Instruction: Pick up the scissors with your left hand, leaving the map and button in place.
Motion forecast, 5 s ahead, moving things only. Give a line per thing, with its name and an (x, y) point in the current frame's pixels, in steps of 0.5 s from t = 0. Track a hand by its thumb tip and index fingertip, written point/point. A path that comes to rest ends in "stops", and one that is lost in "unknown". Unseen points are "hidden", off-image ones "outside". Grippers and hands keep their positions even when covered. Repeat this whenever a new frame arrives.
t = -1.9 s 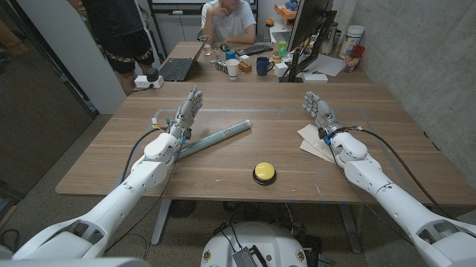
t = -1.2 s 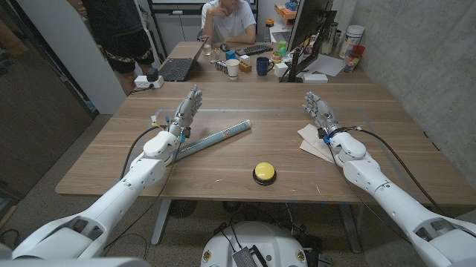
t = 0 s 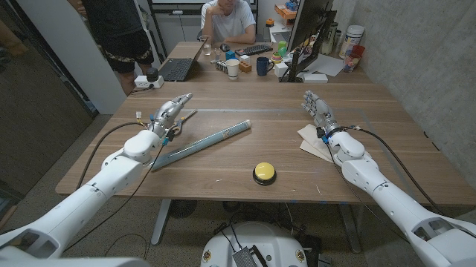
left robot hand: (185, 98)/(192, 94) (182, 100)/(190, 99) (176, 103)/(183, 102) (171, 104)/(178, 102) (167, 104)/(175, 103) (165, 104)/(172, 102) (163, 104)/(170, 103) (163, 106)/(169, 107) (165, 110)/(171, 110) (167, 113)/(174, 111) (170, 118)/(175, 113)
seated person's hand, image left: (219, 8)/(225, 9) (218, 5)/(222, 5) (216, 2)/(219, 1) stops

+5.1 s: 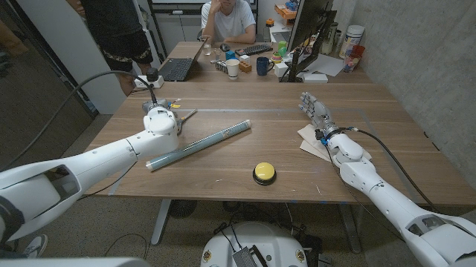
left robot hand: (170, 119)/(176, 113) (173, 122)/(176, 116) (174, 122)/(178, 116) (175, 123)/(179, 116) (177, 125)/(181, 117) (178, 126)/(181, 117) stops
gloved human hand: outside outside (7, 53)/(15, 59) (9, 53)/(18, 60) (10, 54)/(19, 61) (11, 55)/(21, 62) (13, 56)/(23, 62) (16, 58)/(25, 63) (19, 57)/(28, 63) stops

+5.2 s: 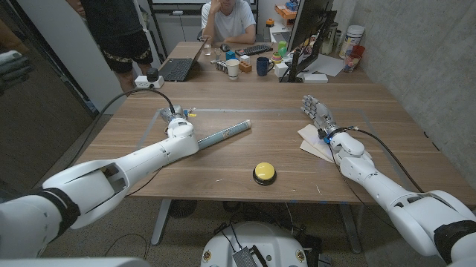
grey and yellow scissors: (179, 123) (180, 123) (182, 123) (183, 123) (182, 121) (182, 120) (180, 116) (176, 111) (171, 102) (166, 90) (160, 79)
left robot hand: (181, 128)/(179, 119) (182, 128)/(180, 118) (183, 128)/(181, 118) (184, 128)/(182, 117) (183, 126)/(182, 115) (182, 124)/(181, 114) (181, 121)/(179, 111) (177, 115)/(175, 105) (172, 106)/(169, 96) (166, 95)/(164, 84) (161, 84)/(159, 73)
right robot hand: (303, 102)/(305, 96) (303, 101)/(304, 95) (302, 101)/(303, 95) (301, 101)/(303, 95) (301, 100)/(302, 94) (300, 99)/(301, 93) (300, 97)/(301, 91) (299, 95)/(301, 89) (299, 93)/(301, 87) (300, 91)/(302, 85) (301, 89)/(303, 83)
seated person's hand, image left: (215, 2)/(219, 0) (215, 2)/(219, 0) (215, 2)/(219, 0) (215, 2)/(219, 0) (216, 2)/(220, 0) (218, 2)/(221, 1) (222, 4)/(224, 1) (225, 6)/(227, 2) (223, 13)/(224, 11) (219, 24)/(217, 25) (215, 36)/(210, 38)
gloved human hand: (19, 54)/(28, 60) (19, 53)/(28, 59) (19, 53)/(28, 59) (19, 52)/(28, 58) (15, 50)/(23, 55) (10, 47)/(19, 53) (6, 44)/(14, 50) outside outside outside outside

